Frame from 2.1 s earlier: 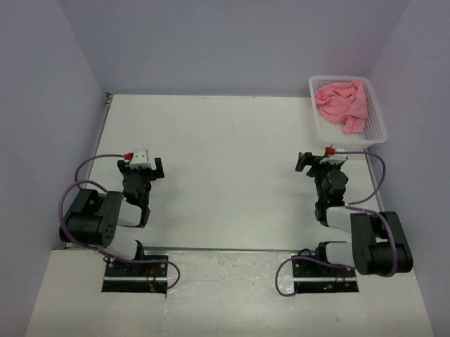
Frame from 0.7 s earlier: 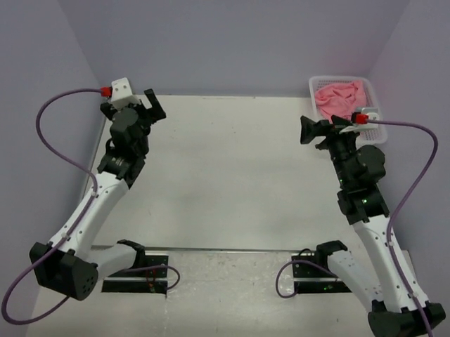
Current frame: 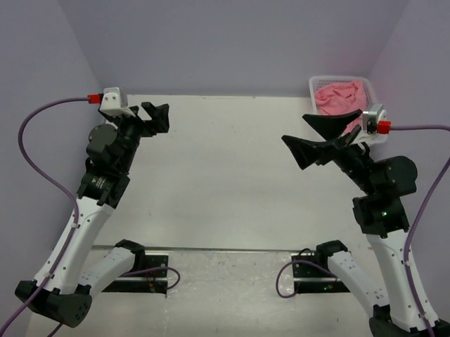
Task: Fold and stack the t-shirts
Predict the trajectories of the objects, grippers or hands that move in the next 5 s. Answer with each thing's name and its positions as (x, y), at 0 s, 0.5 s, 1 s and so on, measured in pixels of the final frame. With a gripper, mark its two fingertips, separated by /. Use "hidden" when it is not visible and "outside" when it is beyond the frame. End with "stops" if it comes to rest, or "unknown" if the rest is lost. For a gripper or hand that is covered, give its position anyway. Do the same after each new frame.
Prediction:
pink t-shirt: (344, 105) (344, 105) (344, 105) (344, 105) (344, 105) (344, 105) (343, 104) (342, 104) (340, 99) (334, 84) (288, 113)
robot's left gripper: (139, 106)/(167, 104) (153, 102)/(179, 104) (140, 107)/(168, 101) (154, 105)/(178, 98) (154, 105)/(178, 98) (161, 104)/(184, 99) (165, 100)/(188, 97) (167, 102)/(190, 99) (169, 114)/(190, 107) (164, 122)/(186, 114) (139, 99)/(163, 88)
robot's right gripper: (285, 135)/(304, 115) (297, 100)/(322, 88) (313, 80)/(339, 87) (344, 74)/(365, 83) (336, 115)/(355, 121) (356, 105)/(375, 112) (347, 113)/(361, 116) (355, 113)/(355, 113) (347, 71)/(347, 71) outside (298, 29)/(298, 29)

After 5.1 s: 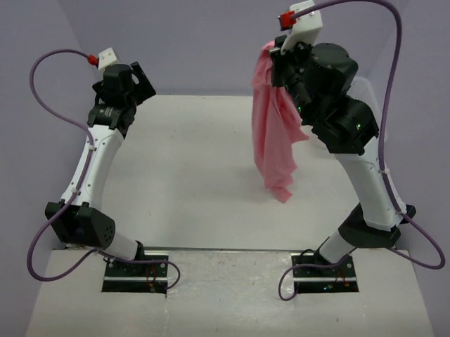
pink t-shirt: (276, 121) (241, 125) (268, 133) (263, 123) (260, 137) (245, 132) (213, 123) (207, 152) (216, 180) (213, 174) (213, 173)
robot's left gripper: (123, 98)/(147, 86) (135, 108)/(159, 98) (191, 155)/(206, 150) (208, 159)/(222, 167) (234, 147)/(239, 152) (245, 153)/(245, 153) (177, 104)/(177, 104) (142, 132)/(142, 132) (174, 158)/(174, 158) (162, 143)/(180, 140) (205, 155)/(217, 158)
robot's right gripper: (274, 48)/(275, 48) (260, 64)/(261, 64) (269, 57)/(269, 57) (274, 51)/(274, 51) (273, 57)/(273, 57) (275, 61)/(276, 61) (287, 77)/(287, 77) (298, 119)/(299, 119) (282, 137)/(282, 137) (262, 127)/(284, 122) (275, 132)/(300, 129)

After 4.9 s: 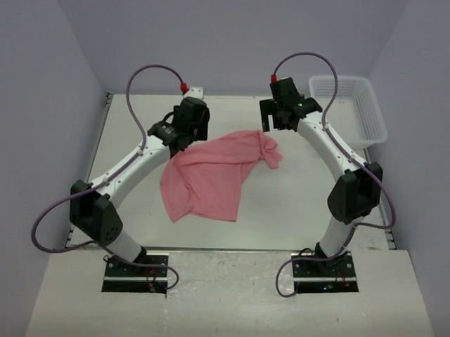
pink t-shirt: (213, 173) (213, 173) (213, 173) (213, 173) (213, 173) (213, 171) (213, 165) (206, 170) (203, 172) stops
robot's left gripper: (187, 130)/(202, 131) (212, 195)/(223, 200) (222, 209)/(233, 215) (229, 212)/(240, 218) (237, 217)/(237, 217) (217, 202)/(217, 202) (181, 178)/(181, 178) (155, 145)/(155, 145) (170, 156)/(170, 156) (174, 157)/(174, 157) (175, 158)/(175, 158)
robot's right gripper: (270, 126)/(295, 122) (283, 123)/(311, 121) (284, 128)/(313, 126) (286, 128)/(315, 126) (287, 127)/(316, 126) (276, 136)/(301, 135) (266, 150)/(285, 150) (263, 164)/(279, 165) (240, 183)/(252, 181) (234, 190)/(245, 188) (236, 196)/(247, 195)

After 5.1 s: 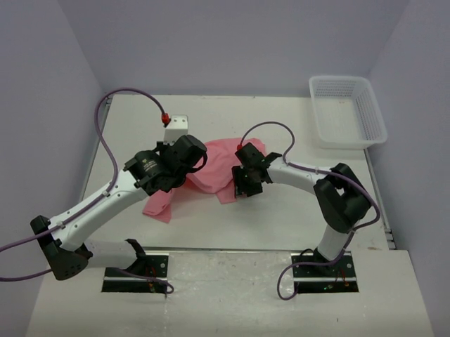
pink t-shirt: (203, 172) (203, 172) (203, 172) (203, 171) (218, 160) (233, 138) (233, 141) (234, 164) (223, 163) (229, 146) (229, 145)
robot's left gripper: (175, 158)/(175, 158) (172, 159)/(172, 159) (169, 160)/(169, 160) (172, 159)/(172, 159) (177, 134)/(177, 134) (156, 96)/(156, 96) (89, 75)/(89, 75) (156, 68)/(156, 68) (147, 113)/(147, 113) (155, 117)/(155, 117) (157, 85)/(157, 85)
robot's right gripper: (235, 196)/(246, 195) (235, 196)/(243, 195) (237, 194)/(239, 194) (245, 188)/(245, 188) (282, 115)/(282, 115) (323, 86)/(323, 86) (391, 88)/(391, 88) (321, 54)/(322, 54) (285, 94)/(285, 94) (281, 100)/(281, 100) (281, 85)/(281, 85)

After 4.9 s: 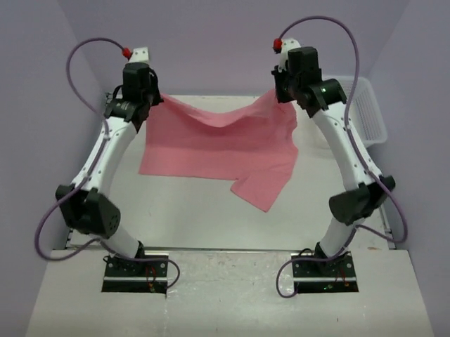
pink t-shirt: (226, 143) (242, 153) (233, 153) (223, 153) (216, 152) (236, 154) (229, 107) (239, 92) (242, 117) (231, 137) (243, 79)
robot's left gripper: (155, 93)/(155, 93) (80, 105)/(80, 105) (154, 111)/(154, 111) (125, 88)/(125, 88) (79, 100)/(79, 100) (144, 98)/(144, 98) (153, 40)/(153, 40) (149, 56)/(149, 56) (63, 45)/(63, 45) (164, 44)/(164, 44) (140, 36)/(140, 36)
robot's right gripper: (280, 91)/(280, 91) (362, 110)/(362, 110) (296, 87)/(296, 86) (304, 85)/(305, 85) (320, 93)/(321, 93) (307, 65)/(307, 65) (292, 37)/(292, 37) (294, 36)/(294, 36) (377, 32)/(377, 32) (277, 29)/(277, 29) (294, 17)/(294, 17)

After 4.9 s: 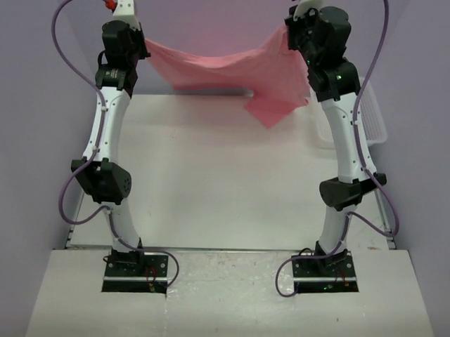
pink t-shirt: (246, 74) (226, 102) (224, 141) (221, 155) (219, 157) (220, 153) (221, 151) stops
robot's left gripper: (142, 40)/(142, 40) (156, 110)/(156, 110) (144, 149)/(144, 149) (139, 186)/(139, 186) (137, 185)/(137, 185) (138, 182)/(138, 182) (139, 174)/(139, 174) (142, 167)/(142, 167) (143, 163)/(143, 163) (145, 160)/(145, 160) (146, 158)/(146, 158)
robot's right gripper: (291, 20)/(291, 20) (271, 109)/(271, 109) (272, 159)/(272, 159) (286, 199)/(286, 199) (280, 191)/(280, 191) (286, 183)/(286, 183) (287, 172)/(287, 172) (286, 166)/(286, 166) (287, 162)/(287, 162) (286, 159)/(286, 159) (286, 157)/(286, 157)

